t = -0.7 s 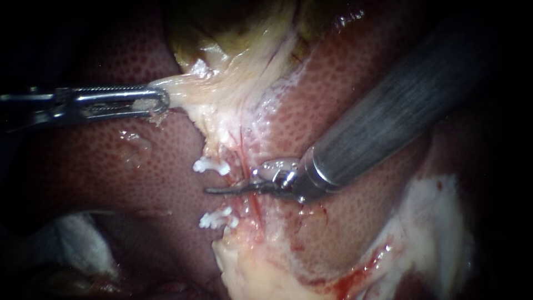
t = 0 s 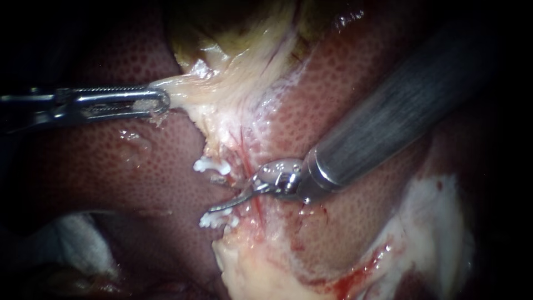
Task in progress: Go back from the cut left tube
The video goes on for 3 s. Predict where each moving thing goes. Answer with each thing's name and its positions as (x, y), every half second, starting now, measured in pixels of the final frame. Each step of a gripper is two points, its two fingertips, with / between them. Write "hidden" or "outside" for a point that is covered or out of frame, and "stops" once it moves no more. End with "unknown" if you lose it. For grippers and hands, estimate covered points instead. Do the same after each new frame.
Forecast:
gallbladder with pale neck: (237, 54) (237, 54) (237, 54) (240, 56) (246, 57) (253, 57) (254, 57)
white surgical clip: (212, 166) (212, 166) (213, 166) (220, 166) (231, 167) (240, 168) (242, 168)
left gripper: (167, 95)/(168, 103) (167, 96)/(169, 103) (168, 96)/(170, 103) (178, 105)/(179, 113) (206, 118)/(208, 126) (241, 127)/(242, 134) (246, 127)/(247, 135)
right gripper: (212, 180)/(207, 211) (225, 193)/(227, 225) (288, 172)/(291, 207) (318, 155)/(322, 193) (329, 148)/(333, 187) stops

